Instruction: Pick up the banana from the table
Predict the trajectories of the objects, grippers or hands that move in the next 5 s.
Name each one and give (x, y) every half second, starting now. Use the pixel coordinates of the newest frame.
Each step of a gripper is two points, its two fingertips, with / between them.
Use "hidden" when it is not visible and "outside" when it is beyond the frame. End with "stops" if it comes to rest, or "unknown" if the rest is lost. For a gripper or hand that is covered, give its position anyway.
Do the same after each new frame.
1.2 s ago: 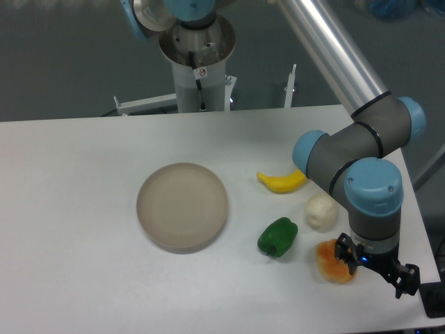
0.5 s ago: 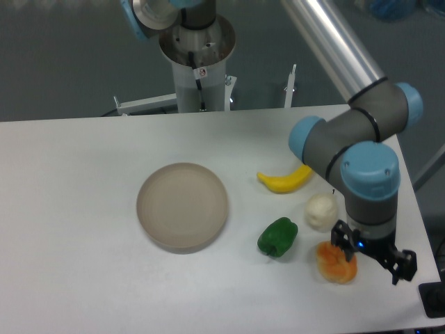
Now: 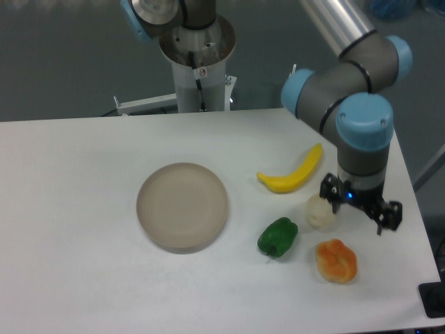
yellow banana: (294, 176) (294, 176) (294, 176) (294, 176) (294, 176) (294, 176) (295, 176) (299, 177) (310, 180) (326, 191) (338, 201)
gripper: (379, 230)/(338, 210) (357, 183)/(321, 164) (334, 162)/(303, 143) (325, 163)/(295, 146) (324, 166)/(294, 149) (324, 170)/(295, 154) (316, 168)/(301, 160) (320, 168)/(308, 162) (333, 169)/(322, 163) (366, 171)/(353, 166) (372, 193)/(359, 187)

